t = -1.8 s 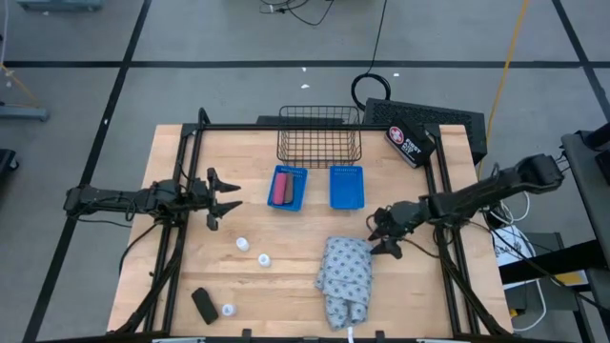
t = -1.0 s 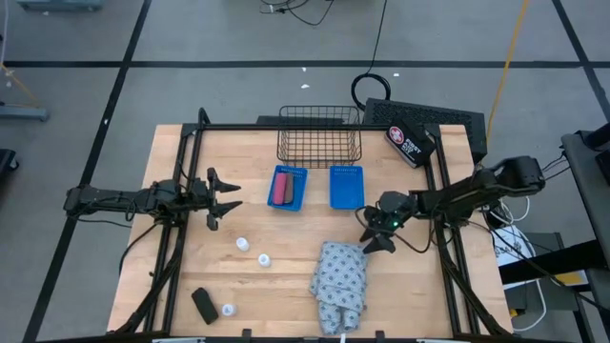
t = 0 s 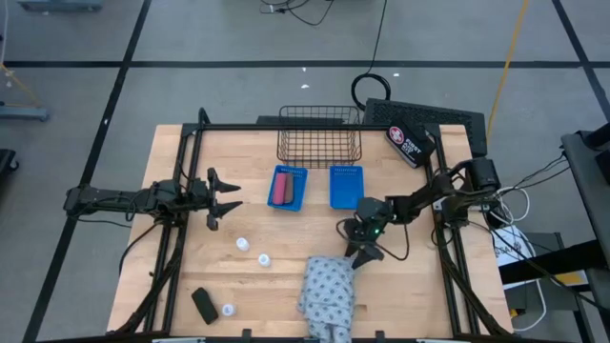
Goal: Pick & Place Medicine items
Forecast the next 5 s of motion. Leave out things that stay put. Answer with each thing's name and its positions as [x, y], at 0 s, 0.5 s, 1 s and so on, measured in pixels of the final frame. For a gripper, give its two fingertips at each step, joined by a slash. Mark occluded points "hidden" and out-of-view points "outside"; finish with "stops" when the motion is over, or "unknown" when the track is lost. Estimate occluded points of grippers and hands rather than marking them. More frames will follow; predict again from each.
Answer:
light blue patterned cloth: [328, 298] [328, 298] [328, 298] [326, 299] [324, 300] [322, 300] [319, 295] [319, 291] [320, 289] [324, 245] [324, 200]
robot's right gripper: [349, 266]/[343, 257] [347, 259]/[338, 245] [355, 268]/[345, 250] [360, 287]/[349, 276] [351, 290]/[340, 284] [344, 285]/[336, 280] [336, 277]/[336, 277] [339, 273]/[339, 273] [344, 268]/[344, 268] [351, 240]/[351, 240] [355, 198]/[355, 198]

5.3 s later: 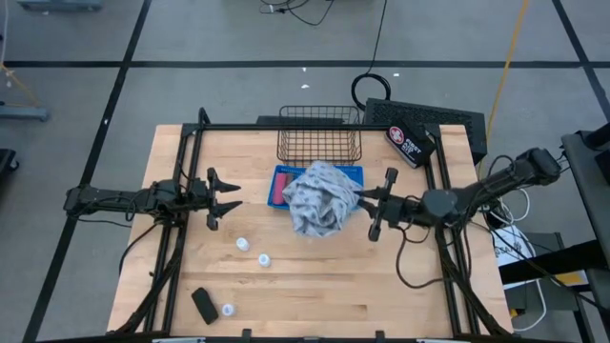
light blue patterned cloth: [321, 198] [324, 155] [324, 123] [324, 116] [324, 116] [347, 107] [359, 109] [357, 110] [341, 108] [325, 107] [323, 112]
robot's right gripper: [351, 192]/[351, 192] [350, 165]/[350, 165] [346, 141]/[346, 141] [346, 135]/[346, 135] [346, 135]/[346, 135] [367, 126]/[367, 126] [377, 129]/[377, 129] [376, 129]/[376, 129] [361, 126]/[361, 126] [342, 122]/[342, 122] [332, 125]/[332, 125]

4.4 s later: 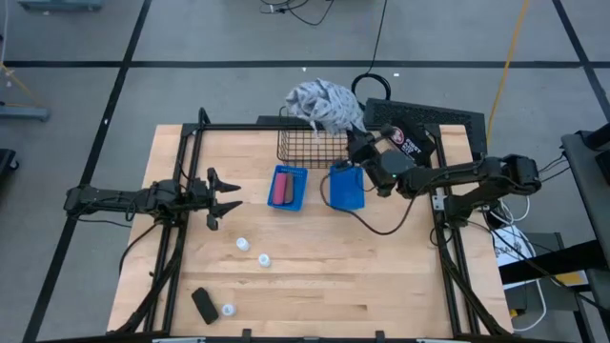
light blue patterned cloth: [325, 106] [323, 111] [321, 116] [319, 121] [315, 126] [315, 127] [318, 125] [319, 125] [318, 126] [314, 134] [314, 135]
robot's right gripper: [349, 123]/[349, 123] [329, 125]/[329, 125] [334, 131]/[334, 130] [336, 128]/[336, 128] [333, 131]/[333, 131] [332, 132]/[332, 132] [335, 130]/[335, 130] [337, 130]/[337, 130] [334, 132]/[335, 131] [331, 135]/[334, 131] [328, 137]/[333, 131]

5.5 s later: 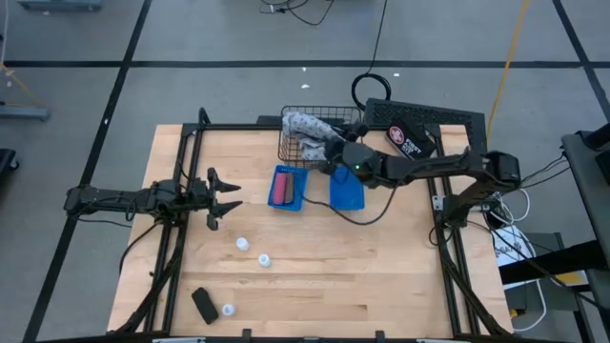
black bandage roll: [205, 306] [205, 306] [205, 306] [205, 306] [205, 306] [205, 306] [205, 306] [205, 306] [205, 306] [211, 298] [222, 281]
robot's left gripper: [242, 188]/[243, 202] [242, 188]/[243, 202] [242, 188]/[243, 202] [242, 188]/[243, 202] [242, 188]/[243, 202] [241, 188]/[239, 198] [234, 223]/[230, 228] [217, 279]/[226, 279] [197, 312]/[210, 313] [205, 295]/[216, 297] [218, 261]/[229, 263]
robot's right gripper: [327, 135]/[332, 128] [321, 155]/[326, 147] [316, 193]/[318, 184] [359, 207]/[359, 201] [372, 212]/[372, 205] [371, 213]/[371, 206] [371, 214]/[371, 207] [369, 215]/[369, 209] [367, 204]/[368, 198] [367, 197]/[368, 191] [367, 197]/[368, 191]

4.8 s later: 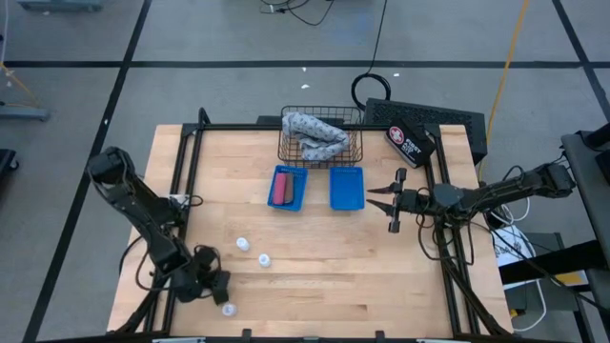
black bandage roll: [217, 289] [229, 270] [226, 274] [226, 274] [226, 274] [226, 274] hidden hidden [226, 274] hidden [229, 268]
robot's left gripper: [211, 281]/[222, 283] [212, 248]/[224, 250] [221, 249]/[231, 252] [240, 263]/[242, 274] [233, 266]/[232, 276] [221, 259]/[218, 277] [222, 261]/[219, 279] [220, 266]/[217, 282] [219, 264]/[216, 279] [218, 274]/[217, 281] [226, 270]/[227, 277]

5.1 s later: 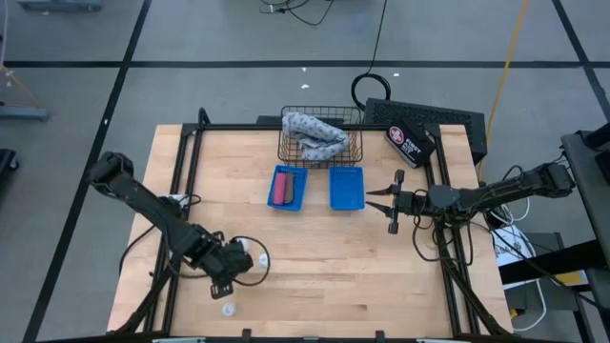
black bandage roll: [229, 268] [247, 246] [266, 224] [280, 198] [291, 192] stops
robot's left gripper: [230, 268]/[231, 275] [255, 251]/[258, 257] [267, 220]/[272, 225] [279, 189]/[286, 192] [291, 191]/[298, 194] [292, 194]/[298, 197] [291, 192]/[298, 195] [289, 192]/[300, 196] [291, 192]/[302, 198] stops

